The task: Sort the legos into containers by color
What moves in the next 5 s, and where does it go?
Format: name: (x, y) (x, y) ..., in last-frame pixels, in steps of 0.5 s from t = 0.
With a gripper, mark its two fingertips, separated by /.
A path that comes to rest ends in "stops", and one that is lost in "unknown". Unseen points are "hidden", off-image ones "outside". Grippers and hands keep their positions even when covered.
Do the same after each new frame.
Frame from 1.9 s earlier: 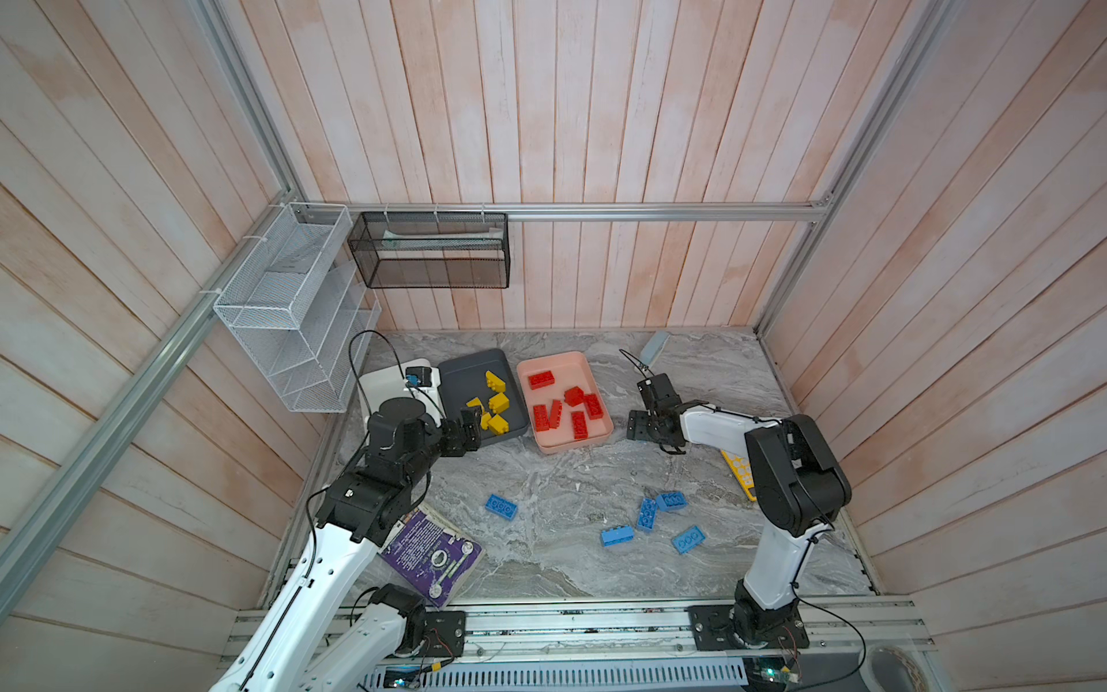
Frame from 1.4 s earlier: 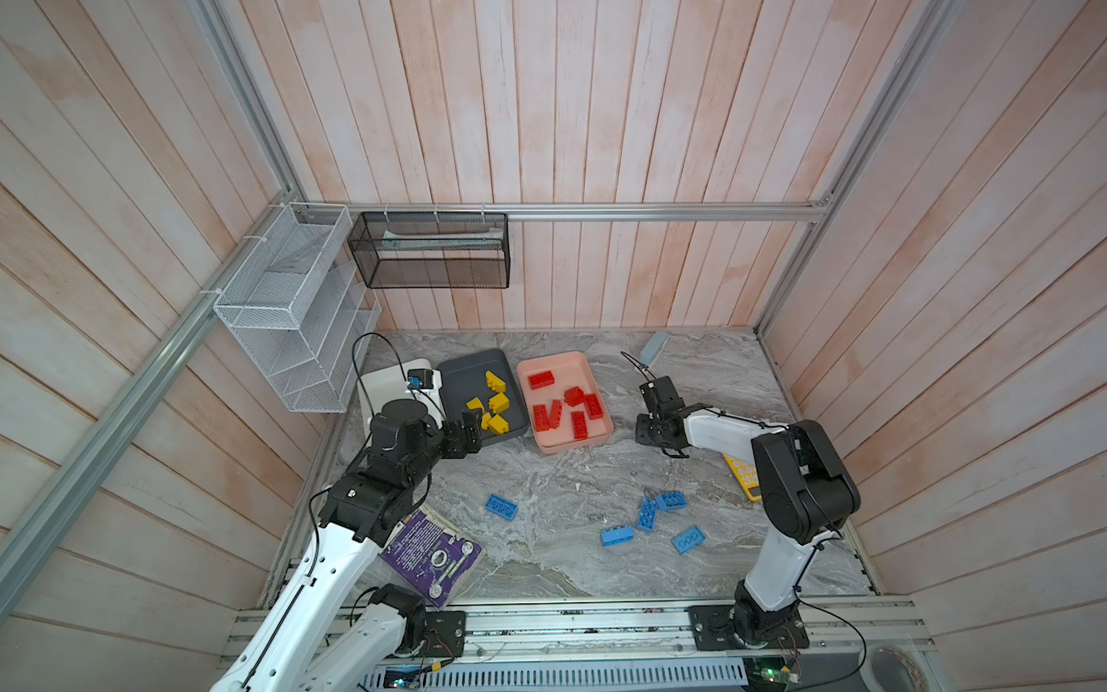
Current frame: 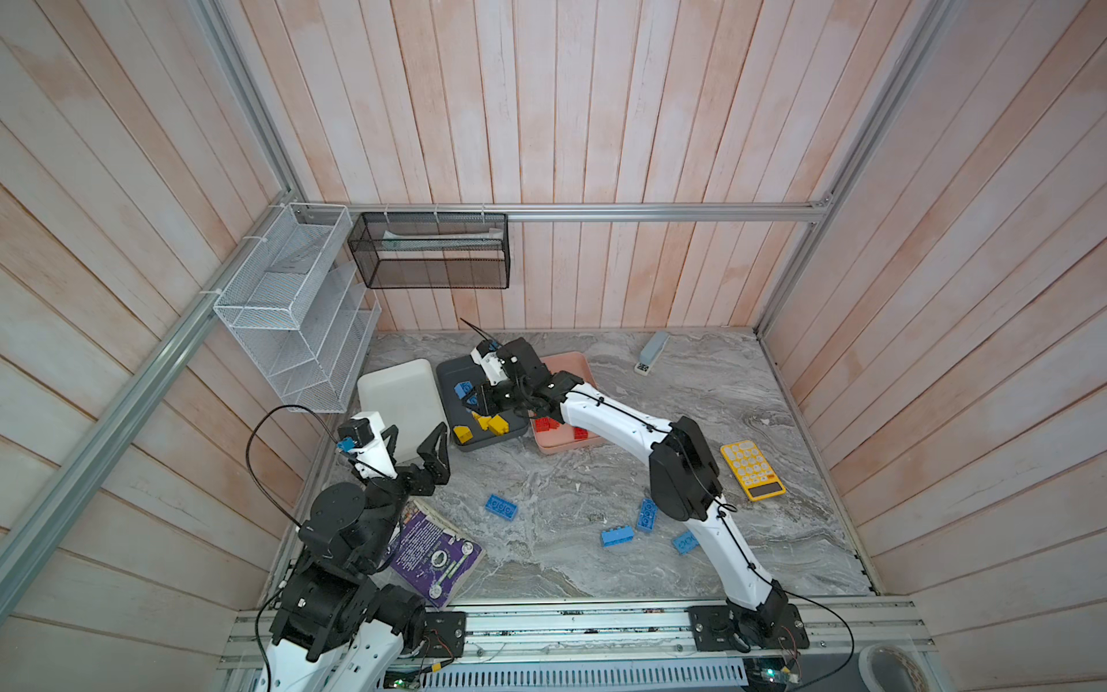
blue lego brick: (465, 391) (436, 401) (420, 413) (417, 434) hidden (417, 434) (417, 434) (417, 434) (417, 434) (417, 434) hidden
robot's left gripper: (398, 427)/(444, 425) (398, 427)/(445, 425) (398, 427)/(445, 425) (402, 426)/(449, 424) (450, 452)/(492, 447) (480, 494)/(524, 492) (482, 517)/(525, 512) (497, 513)/(534, 509) (509, 500)/(532, 499) (512, 492)/(527, 492) (473, 440)/(489, 437)
robot's right gripper: (461, 403)/(471, 400) (428, 410)/(438, 409) (411, 416)/(425, 415) (420, 411)/(440, 410) (532, 349)/(552, 353) (610, 366)/(642, 372) (627, 389)/(661, 394) (631, 394)/(666, 398) (632, 398)/(667, 402) (629, 406)/(663, 410) (624, 414)/(655, 418)

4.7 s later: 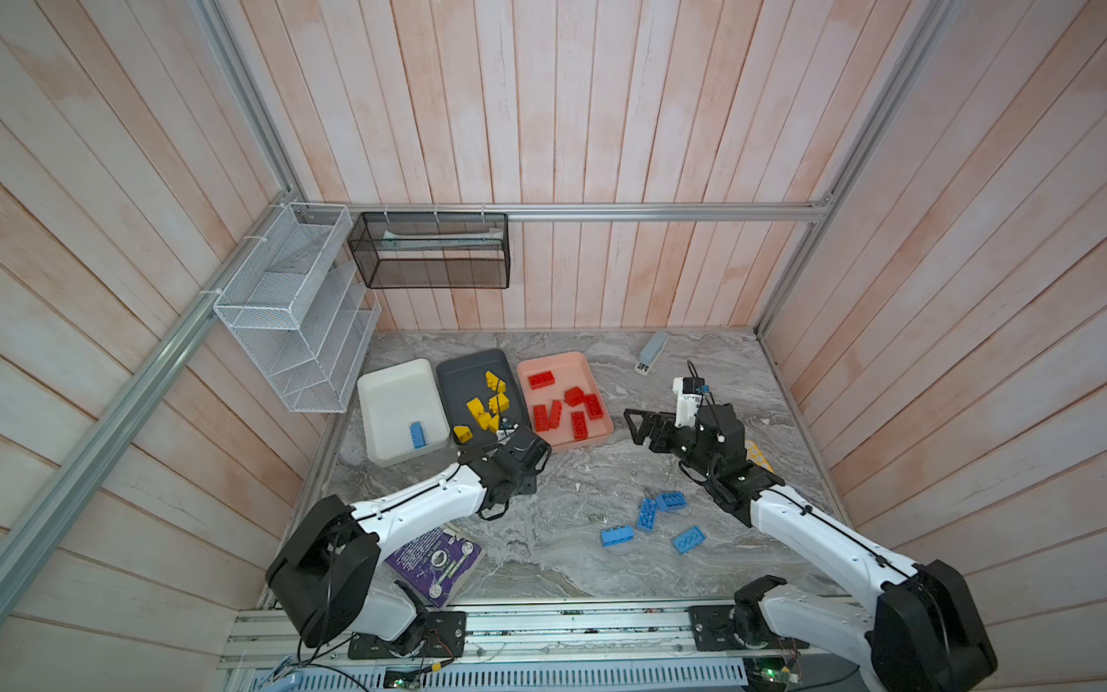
robot's left gripper: (507, 474)/(522, 473) (446, 422)/(461, 417) (419, 408)/(433, 402) (413, 412)/(434, 402) (406, 385)/(439, 370) (428, 407)/(469, 395) (427, 415)/(468, 405) stops
robot's right gripper: (626, 412)/(658, 415) (618, 418)/(647, 419) (603, 429)/(632, 429) (601, 429)/(631, 429) (598, 424)/(630, 422) (581, 469)/(617, 458) (590, 506)/(627, 492) (592, 534)/(633, 520) (594, 542)/(631, 530) (600, 540)/(629, 532) (565, 515)/(592, 506)

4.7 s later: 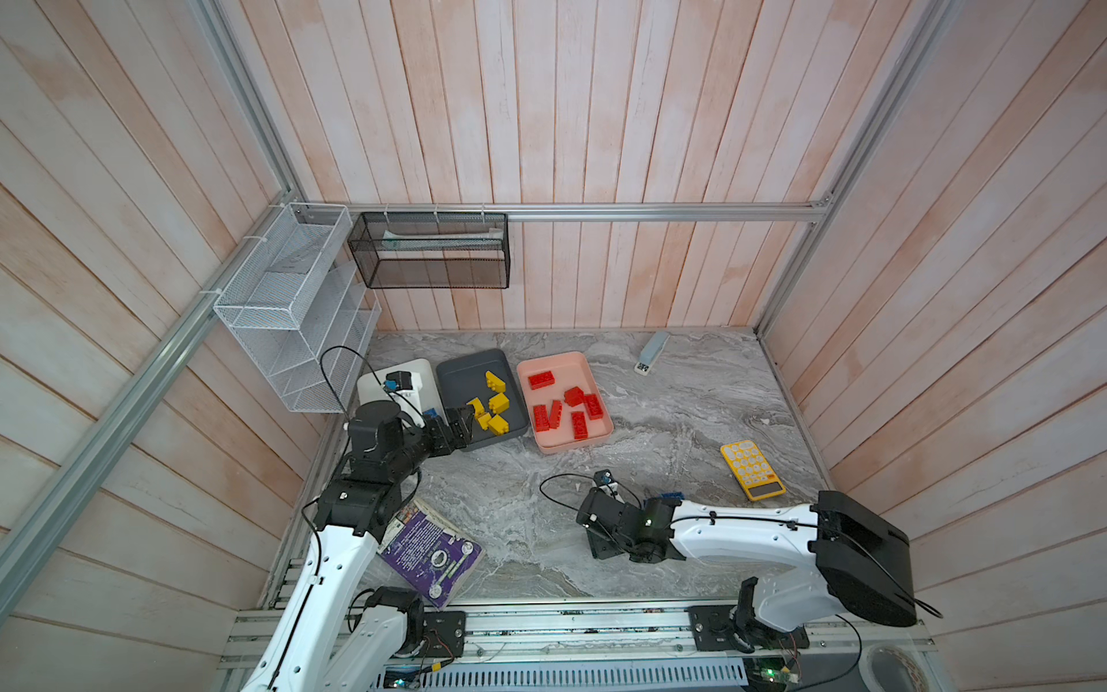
blue lego brick: hidden hidden (505, 472) hidden hidden (422, 455) (428, 474) (432, 486) stops
robot's left gripper: (432, 416)/(473, 409) (431, 414)/(472, 406) (421, 389)/(463, 383) (418, 376)/(459, 369) (424, 377)/(464, 370) (428, 384)/(467, 377) (428, 389)/(468, 381) (396, 395)/(441, 382) (395, 436)/(422, 424) (411, 481)/(441, 464) (423, 486)/(451, 472)
robot's right gripper: (591, 534)/(620, 526) (545, 502)/(571, 493) (486, 466)/(509, 456) (436, 432)/(457, 424) (413, 432)/(431, 427) (408, 428)/(431, 423) (418, 418)/(440, 413) (409, 438)/(441, 426) (506, 440)/(535, 432) (598, 428)/(625, 422) (603, 438)/(627, 430)

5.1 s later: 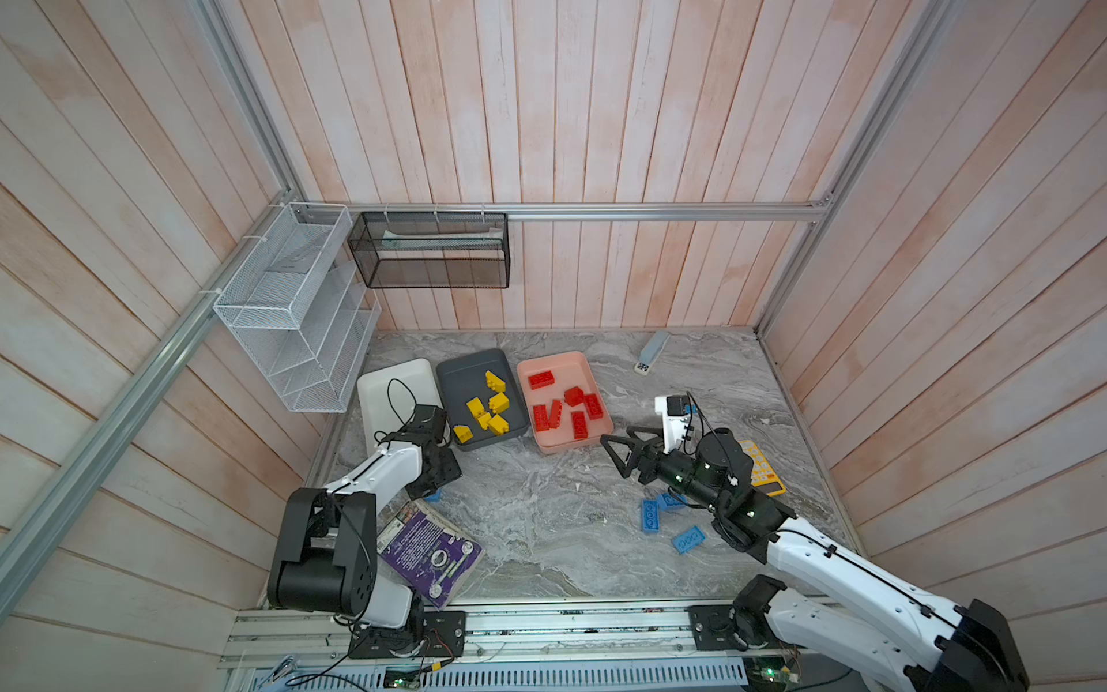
blue lego brick: (432, 486) hidden hidden hidden hidden (413, 408) (413, 408) (413, 408) (413, 408) hidden hidden
robot's left gripper: (423, 487)/(451, 474) (442, 484)/(458, 477) (441, 458)/(454, 452) (402, 413)/(414, 406) (391, 400)/(417, 385) (533, 414)/(566, 419) (622, 500)/(659, 517) (639, 510)/(663, 521) (617, 491)/(631, 496) (464, 385)/(477, 380) (410, 410)/(434, 399)
robot's right gripper: (602, 437)/(627, 430) (599, 439)/(624, 432) (595, 439)/(620, 433) (583, 430)/(609, 422) (583, 426)/(610, 420) (666, 369)/(693, 379) (696, 368)/(724, 384) (697, 372)/(725, 387) (682, 373)/(708, 385) (612, 390)/(636, 395) (591, 393)/(617, 396)

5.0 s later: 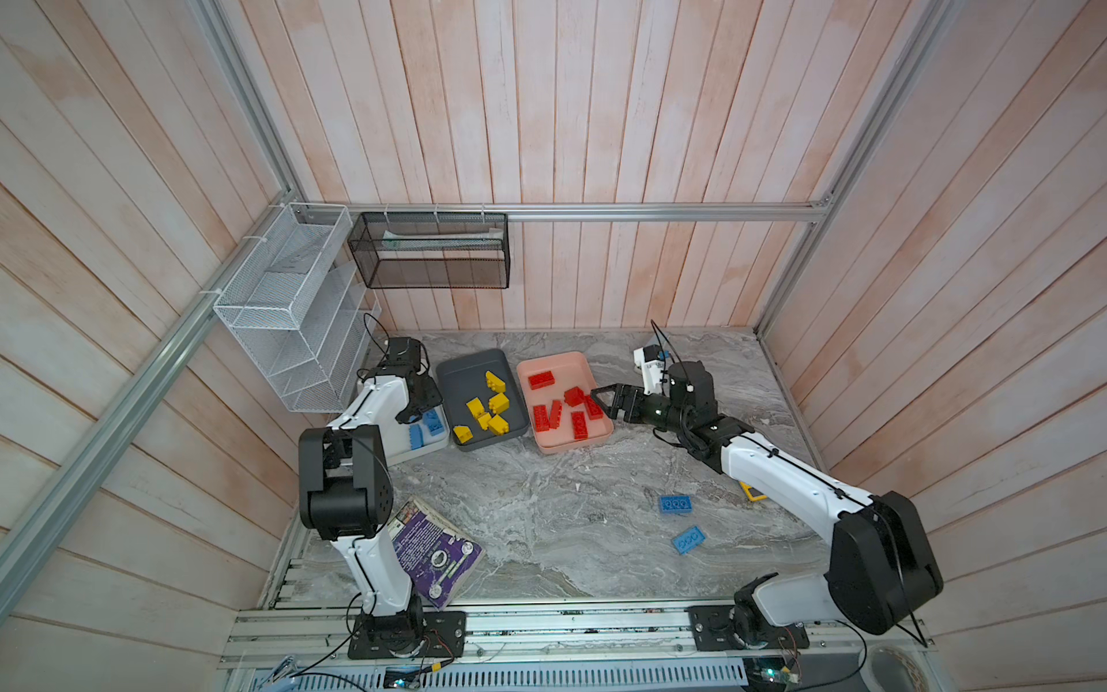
blue lego brick: (675, 503) (675, 503) (675, 503) (676, 500) (573, 413) hidden hidden (420, 424) stops
robot's left gripper: (410, 410)/(434, 399) (560, 392)/(595, 408) (646, 485)/(662, 521) (673, 494)/(678, 508) (595, 414)/(605, 423) (429, 394)/(441, 391) (418, 414)/(448, 402) (575, 406)/(603, 427) (667, 510)/(684, 546) (687, 526)/(704, 556) (679, 521)/(687, 534)
robot's right gripper: (591, 393)/(617, 396) (685, 350)/(708, 366) (735, 339)/(747, 359) (734, 341)/(746, 360) (664, 340)/(680, 353) (561, 366)/(581, 372) (565, 363)/(586, 369) (695, 331)/(711, 346) (722, 340)/(740, 358) stops

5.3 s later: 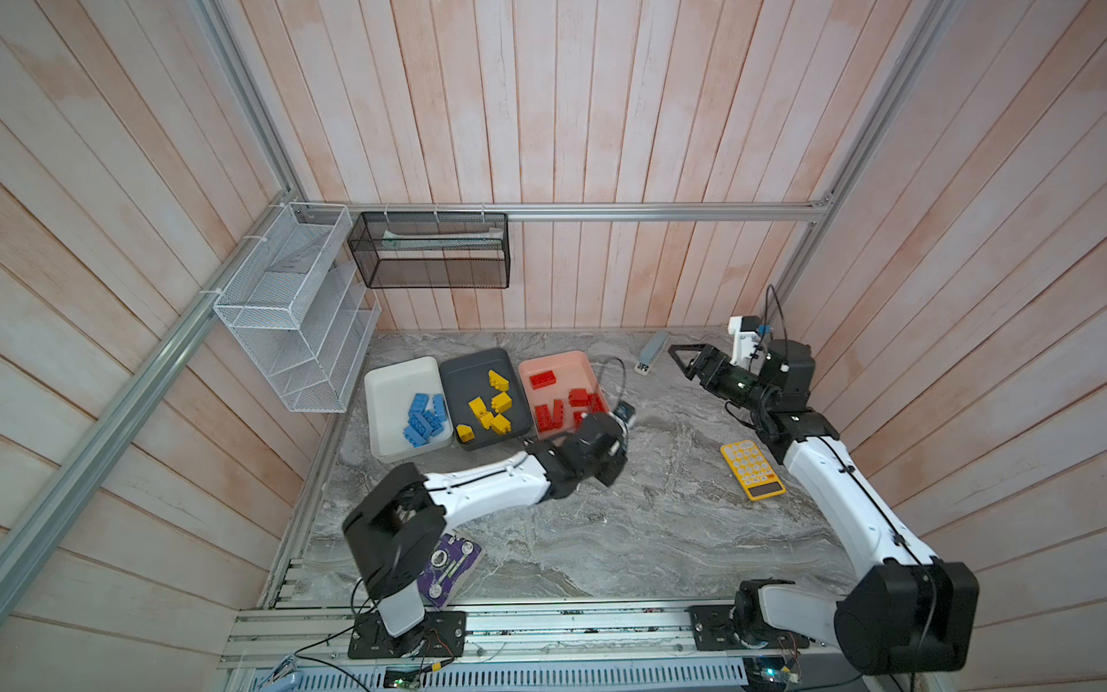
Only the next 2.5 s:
robot's left gripper: (610, 443)/(622, 452) (439, 385)/(452, 382) (411, 408)/(436, 398) (389, 416)/(431, 401) (406, 425)/(447, 419) (407, 422)/(448, 419)
robot's right gripper: (670, 349)/(689, 362) (561, 368)/(583, 370) (562, 365)/(591, 364) (694, 385)/(741, 393) (706, 423)/(751, 432) (709, 418)/(754, 427)

